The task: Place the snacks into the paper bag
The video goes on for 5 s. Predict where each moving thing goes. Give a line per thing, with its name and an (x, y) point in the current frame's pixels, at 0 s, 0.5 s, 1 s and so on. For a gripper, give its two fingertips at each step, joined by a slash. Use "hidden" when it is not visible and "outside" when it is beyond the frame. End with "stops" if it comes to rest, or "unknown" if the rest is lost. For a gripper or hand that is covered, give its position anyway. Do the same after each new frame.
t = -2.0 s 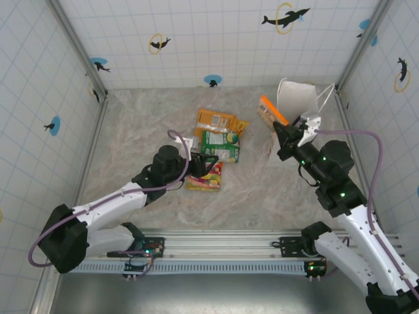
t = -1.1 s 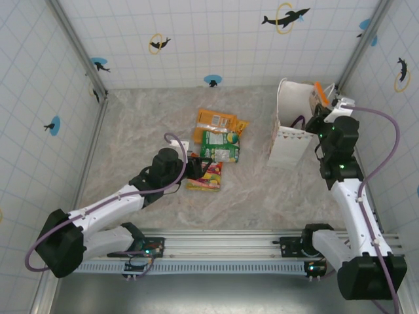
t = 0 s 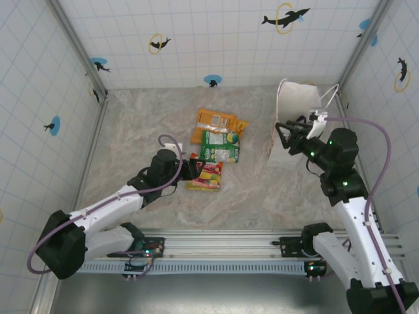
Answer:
robot's left gripper: (193, 163)/(204, 162) (184, 166)/(195, 164) (180, 173)/(190, 169) (183, 181)/(192, 177) (185, 182)/(193, 178) (186, 183)/(194, 180) (188, 184)/(195, 181) (191, 184)/(197, 181) (194, 182)/(194, 182) (192, 174)/(192, 174) (191, 176)/(191, 176)
robot's right gripper: (277, 124)/(286, 122) (248, 164)/(257, 161) (239, 181)/(247, 181) (233, 184)/(240, 186) (229, 186)/(236, 189) (223, 183)/(230, 186) (220, 183)/(227, 188) (217, 183)/(222, 187) (217, 180)/(223, 185) (224, 175)/(234, 177) (231, 172)/(241, 170)

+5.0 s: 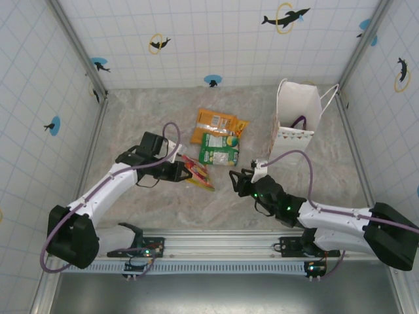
red and yellow fruit candy bag: (197, 173) (196, 172) (197, 170) (203, 169) (206, 171) (209, 172) (215, 167) (225, 152) (234, 138) (258, 93) (316, 68)
robot's left gripper: (191, 176)/(191, 176) (190, 174)/(191, 174) (195, 170)/(195, 170) (201, 169)/(201, 169) (206, 168)/(206, 168) (208, 168)/(208, 168) (203, 162)/(212, 166) (186, 155)/(206, 159) (178, 153)/(200, 155) (182, 152)/(204, 154) (185, 153)/(206, 155)
robot's right gripper: (231, 172)/(241, 170) (233, 171)/(244, 168) (230, 177)/(243, 167) (218, 188)/(230, 173) (209, 185)/(221, 170) (210, 174)/(215, 169) (215, 173)/(216, 171) (229, 171)/(230, 169) (244, 145)/(246, 144) (266, 105)/(269, 104) (315, 83)/(318, 83)

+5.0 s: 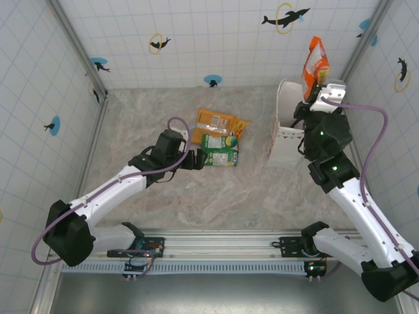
red and yellow fruit candy bag: (316, 68) (304, 88) (292, 108) (283, 121) stops
robot's left gripper: (185, 153)/(206, 155) (186, 153)/(207, 155) (187, 154)/(208, 156) (186, 153)/(207, 154) (178, 160)/(199, 158) (177, 158)/(198, 157) (181, 161)/(198, 159) (185, 161)/(198, 158) (190, 164)/(201, 160) (200, 152)/(209, 149) (206, 150)/(211, 148)
robot's right gripper: (316, 83)/(318, 83) (313, 89)/(315, 89) (302, 98)/(307, 99) (300, 100)/(310, 101) (267, 151)/(275, 150) (250, 180)/(258, 179) (246, 180)/(254, 179) (244, 179)/(251, 180) (236, 175)/(243, 177) (236, 175)/(243, 177) (238, 172)/(245, 174)

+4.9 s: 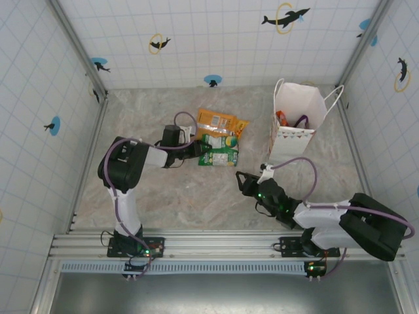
green candy bag: (219, 150) (220, 150) (214, 152) (209, 157) (207, 166) (208, 176) (214, 182) (219, 187) (224, 183) (234, 171) (251, 145)
robot's left gripper: (206, 149)/(211, 148) (209, 149)/(209, 149) (208, 147)/(208, 147) (205, 153)/(205, 153) (202, 165)/(202, 165) (204, 175)/(204, 175) (209, 183)/(209, 184) (212, 179)/(212, 179) (214, 171)/(215, 174) (201, 148)/(213, 165) (185, 144)/(205, 152)
robot's right gripper: (237, 172)/(244, 174) (244, 170)/(251, 172) (251, 168)/(259, 168) (252, 171)/(262, 167) (240, 175)/(249, 166) (228, 183)/(238, 167) (219, 193)/(225, 175) (219, 194)/(221, 184) (222, 189)/(223, 184) (233, 176)/(235, 173) (248, 149)/(250, 148)

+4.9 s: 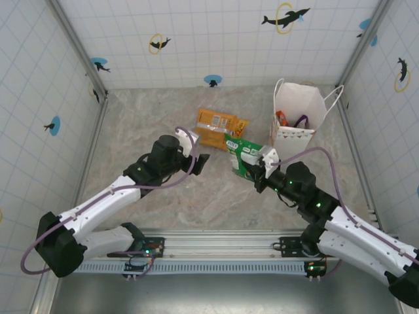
green candy bag: (244, 157) (268, 112) (298, 90) (318, 78) (295, 108) (284, 122) stops
robot's left gripper: (190, 144)/(208, 156) (189, 144)/(208, 150) (191, 145)/(210, 151) (192, 146)/(210, 152) (192, 146)/(210, 152) (185, 144)/(203, 148) (177, 145)/(191, 144) (179, 134)/(190, 132) (190, 129)/(199, 128) (199, 129)/(205, 128) (203, 127)/(203, 127)
robot's right gripper: (243, 162)/(245, 160) (262, 119)/(265, 118) (291, 77)/(294, 76) (314, 82)/(317, 83) (299, 91)/(313, 93) (289, 109)/(302, 108) (248, 161)/(259, 157) (242, 170)/(252, 165) (240, 171)/(250, 166) (242, 169)/(252, 164) (244, 169)/(255, 164)

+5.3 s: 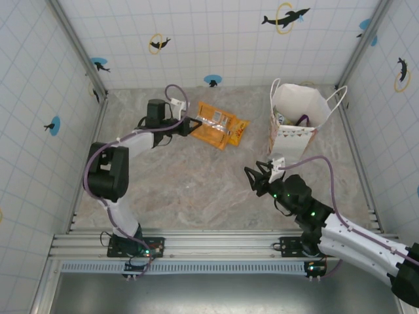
orange pouch with silver stripe: (213, 125) (220, 146) (211, 169) (210, 176) (212, 181) (214, 181) (225, 160) (260, 113) (298, 72) (297, 85) (297, 99)
robot's left gripper: (202, 124)/(202, 124) (206, 143)/(206, 143) (199, 166)/(199, 166) (197, 173)/(197, 173) (199, 177)/(199, 177) (199, 177)/(199, 177) (196, 157)/(203, 170) (194, 155)/(207, 163) (202, 152)/(215, 161) stops
robot's right gripper: (245, 168)/(256, 163) (243, 170)/(255, 163) (235, 172)/(247, 159) (226, 176)/(236, 161) (215, 185)/(222, 170) (215, 186)/(216, 181) (230, 167)/(231, 165) (268, 114)/(269, 113) (308, 74)/(309, 74) (308, 93)/(309, 93) (299, 99)/(299, 99)

